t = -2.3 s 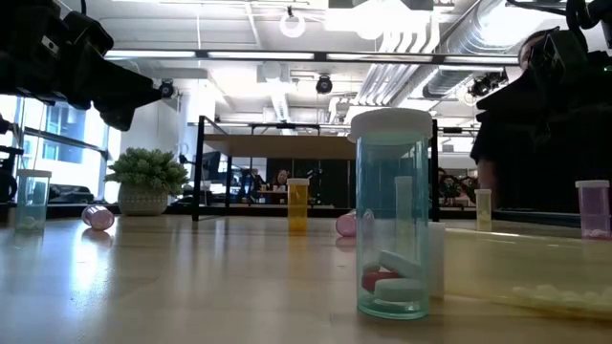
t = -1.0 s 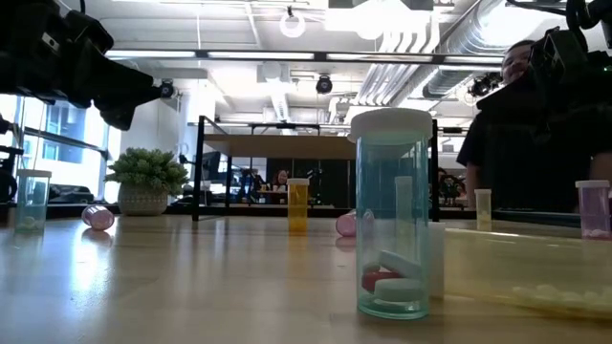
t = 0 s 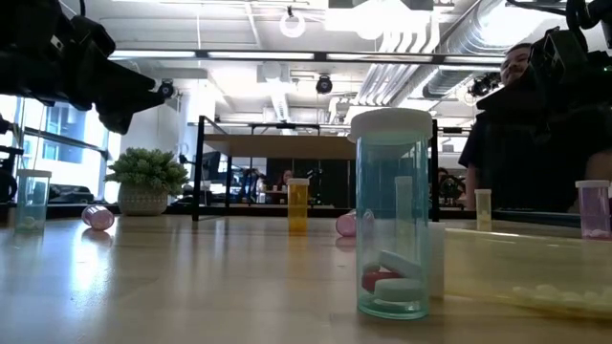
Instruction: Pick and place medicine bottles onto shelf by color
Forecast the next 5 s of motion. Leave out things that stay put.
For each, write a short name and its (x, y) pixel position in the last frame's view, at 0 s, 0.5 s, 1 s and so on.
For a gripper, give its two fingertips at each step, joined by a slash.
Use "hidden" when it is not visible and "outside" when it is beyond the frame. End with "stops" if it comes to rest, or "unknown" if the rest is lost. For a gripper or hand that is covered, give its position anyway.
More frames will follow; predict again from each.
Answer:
small teal pill bottle: (32, 201) (32, 201) (32, 201) (32, 201) (32, 201) (32, 201) (32, 201) (32, 201) (35, 201) (37, 201) (87, 157)
robot's left gripper: (164, 99)/(155, 86) (167, 57)/(156, 39) (160, 62)/(151, 46) (119, 81)/(101, 63) (74, 119)/(53, 105) (53, 140)/(28, 128) (43, 166)/(17, 162) (48, 179)/(24, 178) (50, 184)/(28, 185) (47, 184)/(33, 184) (87, 142)/(76, 139)

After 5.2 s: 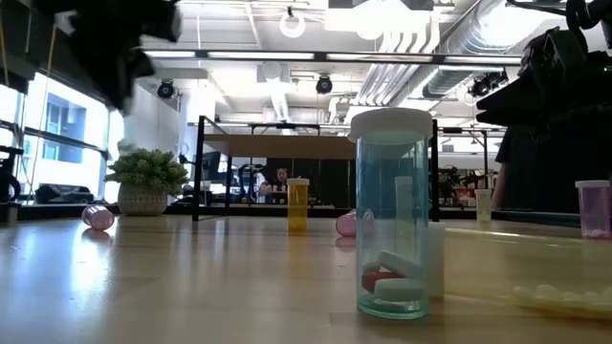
small teal pill bottle: (121, 127) (208, 63) (227, 50) (241, 87) (246, 110) (246, 123) (244, 129) stops
robot's left gripper: (137, 111)/(131, 107) (206, 50)/(208, 49) (223, 43)/(228, 42) (244, 81)/(249, 80) (245, 110)/(249, 110) (243, 116)/(247, 116) (240, 123)/(244, 123) (241, 124)/(245, 123) (241, 124)/(248, 123) (240, 100)/(246, 98) (250, 68)/(255, 62)

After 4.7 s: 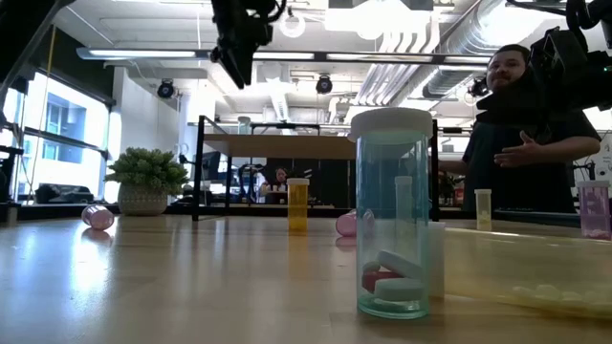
robot's left gripper: (241, 85)/(247, 82) (257, 62)/(261, 55) (260, 54)/(262, 46) (212, 73)/(211, 63) (187, 95)/(184, 85) (198, 107)/(199, 95) (209, 107)/(210, 96) stops
robot's right gripper: (476, 110)/(475, 120) (476, 110)/(475, 120) (476, 110)/(475, 120) (476, 110)/(475, 120) (475, 109)/(475, 119) (473, 96)/(472, 107) (472, 61)/(470, 81) (472, 52)/(468, 75) (462, 47)/(458, 67) (456, 81)/(446, 98) (428, 101)/(416, 115)

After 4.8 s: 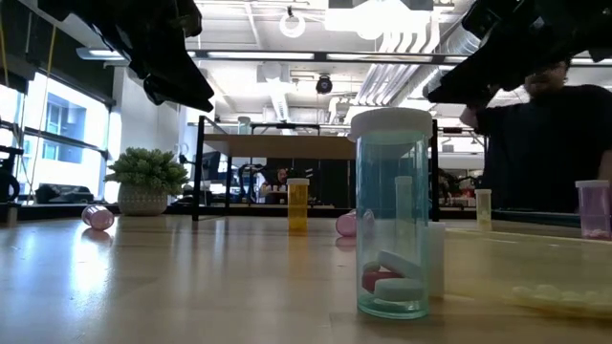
small yellow pill bottle: (404, 204) (404, 204) (404, 204) (402, 199) (399, 185) (396, 171) (376, 110) (374, 96) (382, 94) hidden hidden
robot's right gripper: (438, 88)/(426, 102) (420, 124)/(406, 136) (414, 163)/(398, 170) (412, 190)/(397, 193) (409, 192)/(401, 193) (393, 146)/(389, 152) (365, 94)/(366, 99) (367, 76)/(370, 81) (387, 86)/(391, 90) (385, 117)/(390, 120) (378, 122)/(382, 125)

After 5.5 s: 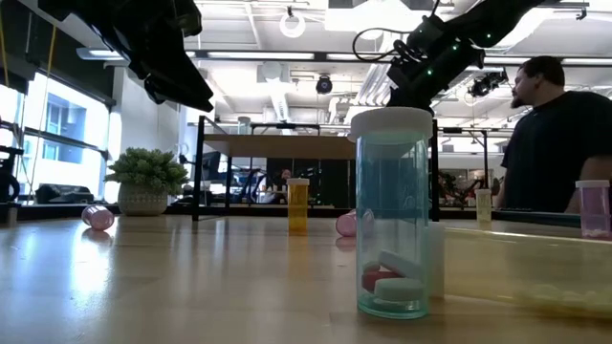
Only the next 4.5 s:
robot's left gripper: (212, 109)/(211, 98) (212, 109)/(211, 98) (211, 109)/(211, 98) (205, 111)/(203, 96) (154, 114)/(142, 91) (2, 110)/outside outside outside outside outside
robot's right gripper: (378, 124)/(382, 127) (378, 124)/(383, 128) (377, 116)/(382, 121) (381, 89)/(387, 94) (376, 74)/(379, 81) (372, 66)/(373, 74) stops

